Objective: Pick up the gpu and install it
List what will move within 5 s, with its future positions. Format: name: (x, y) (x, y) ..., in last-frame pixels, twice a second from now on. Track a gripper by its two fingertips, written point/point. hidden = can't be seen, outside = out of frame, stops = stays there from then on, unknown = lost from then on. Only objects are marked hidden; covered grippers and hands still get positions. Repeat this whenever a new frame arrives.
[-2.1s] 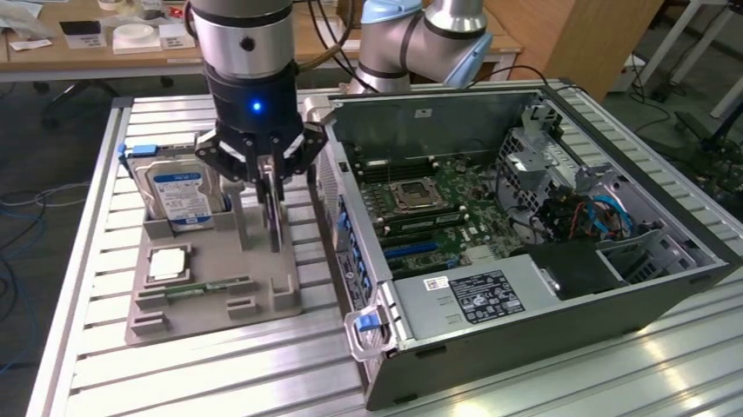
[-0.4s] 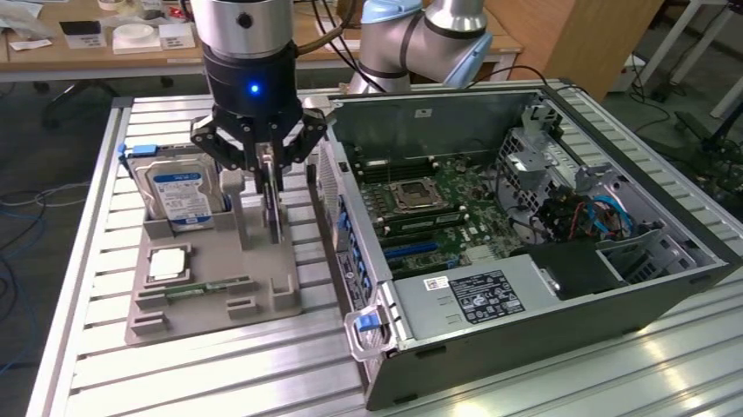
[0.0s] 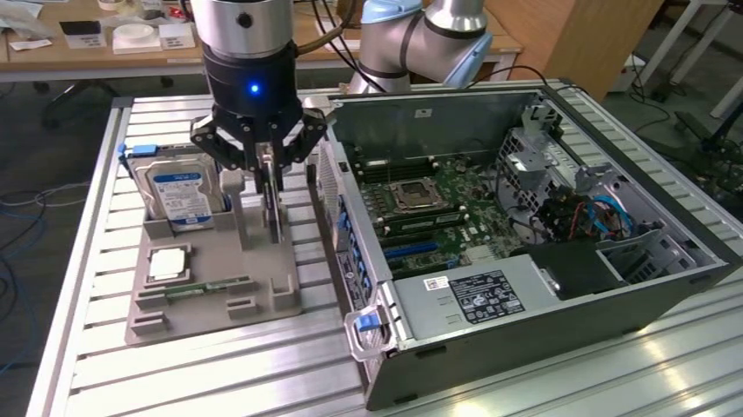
graphics card: (272, 195) (271, 190) (271, 187) (271, 184) (270, 183) (270, 183) (269, 182) (269, 179) (269, 176) (269, 173) (268, 169)
gripper: (277, 187)/(262, 188) (277, 184)/(261, 186) (276, 180)/(261, 181) (276, 177)/(261, 179) (276, 176)/(260, 177) (276, 175)/(260, 177) (276, 175)/(260, 177) (276, 174)/(260, 175) (275, 170)/(260, 172) (275, 167)/(259, 168) (275, 164)/(259, 165)

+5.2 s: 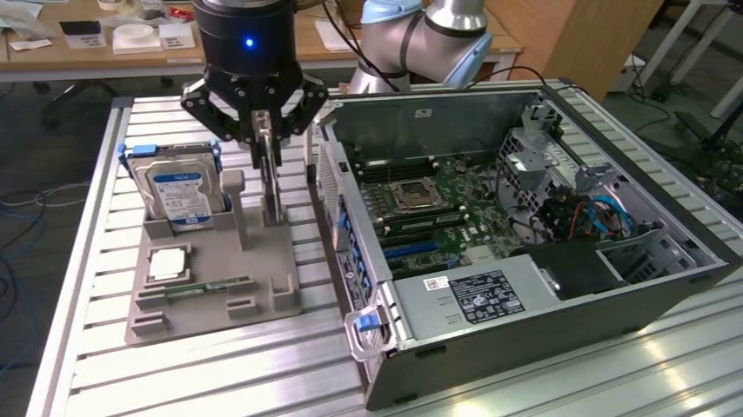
graphics card: (268, 168) (268, 162) (268, 157) (267, 151) (267, 146) (266, 140) (266, 136) (266, 134) (267, 134) (271, 134) (276, 133)
gripper: (274, 162)/(258, 164) (274, 159)/(258, 160) (274, 154)/(257, 155) (273, 148)/(256, 149) (273, 142)/(256, 143) (272, 136)/(255, 138) (272, 132)/(254, 134) (272, 132)/(254, 133) (273, 132)/(256, 133) (277, 131)/(259, 133) (281, 131)/(264, 132)

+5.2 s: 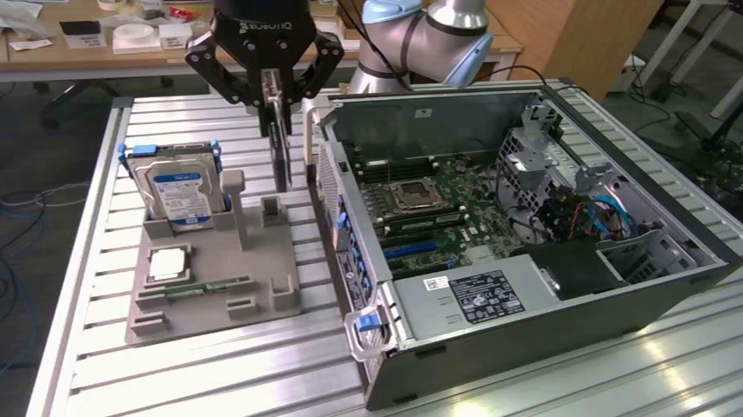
graphics card: (277, 133) (284, 132) (292, 131) (300, 131) (307, 130) (314, 130) (320, 130) (326, 129) (331, 128) (336, 128) (340, 128)
gripper: (284, 131)/(267, 132) (290, 130)/(273, 131) (296, 129)/(280, 131) (303, 129)/(287, 130) (310, 128)/(294, 129) (317, 128)/(301, 129) (323, 127)/(307, 128) (328, 127)/(312, 128) (333, 126)/(317, 127) (337, 126)/(321, 127) (341, 125)/(325, 127)

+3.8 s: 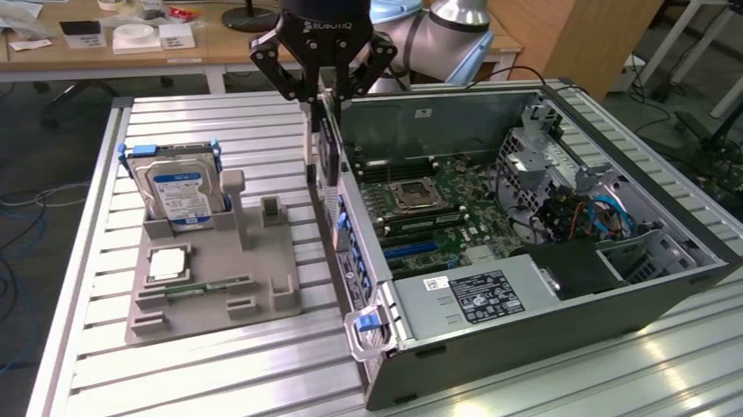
graphics card: (329, 129) (334, 128) (338, 128) (343, 128) (348, 127) (353, 127) (357, 127) (362, 127) (367, 127) (371, 126) (377, 126)
gripper: (331, 126)/(315, 127) (335, 126)/(319, 127) (339, 125)/(323, 127) (344, 125)/(328, 126) (348, 125)/(333, 126) (353, 124)/(337, 125) (357, 124)/(342, 125) (362, 123)/(347, 124) (367, 123)/(352, 124) (372, 122)/(357, 123) (378, 122)/(363, 123)

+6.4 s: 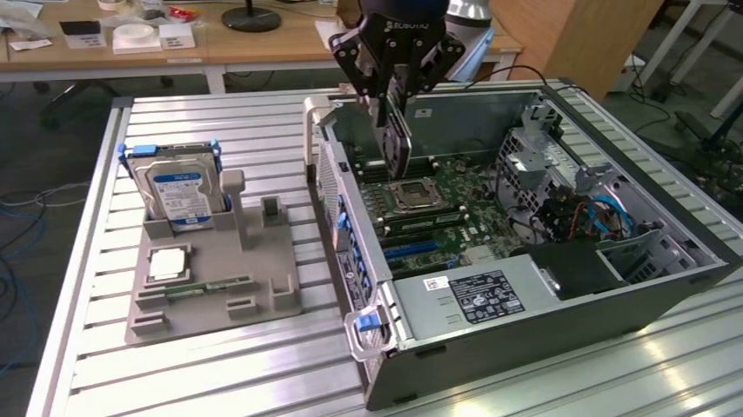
graphics card: (394, 125) (400, 125) (406, 124) (412, 124) (418, 124) (424, 123) (430, 123) (435, 123) (440, 122) (445, 122) (449, 122)
gripper: (393, 120)/(378, 122) (399, 120)/(384, 121) (405, 119)/(390, 120) (411, 119)/(396, 120) (417, 118)/(403, 119) (423, 118)/(409, 119) (428, 117)/(415, 118) (434, 117)/(420, 118) (440, 116)/(426, 117) (445, 116)/(431, 117) (450, 115)/(436, 116)

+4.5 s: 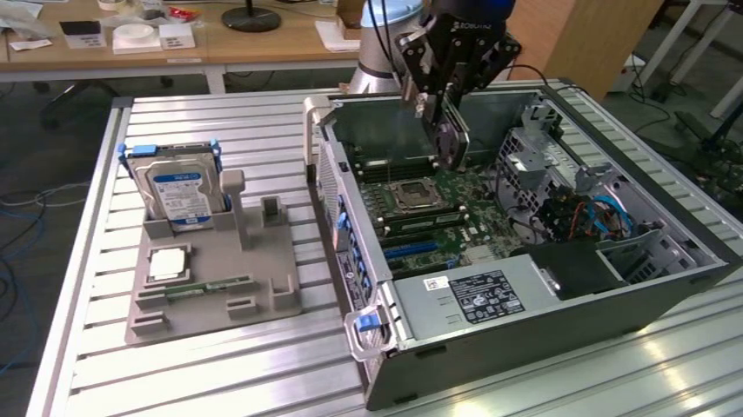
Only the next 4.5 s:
graphics card: (445, 122) (449, 122) (453, 121) (457, 120) (462, 120) (466, 120) (470, 119) (473, 119) (477, 119) (480, 118)
gripper: (445, 116)/(431, 117) (450, 115)/(436, 116) (454, 115)/(441, 116) (459, 114)/(446, 115) (463, 114)/(450, 115) (468, 114)/(455, 115) (472, 113)/(459, 114) (476, 113)/(463, 114) (480, 112)/(467, 113) (484, 112)/(471, 113)

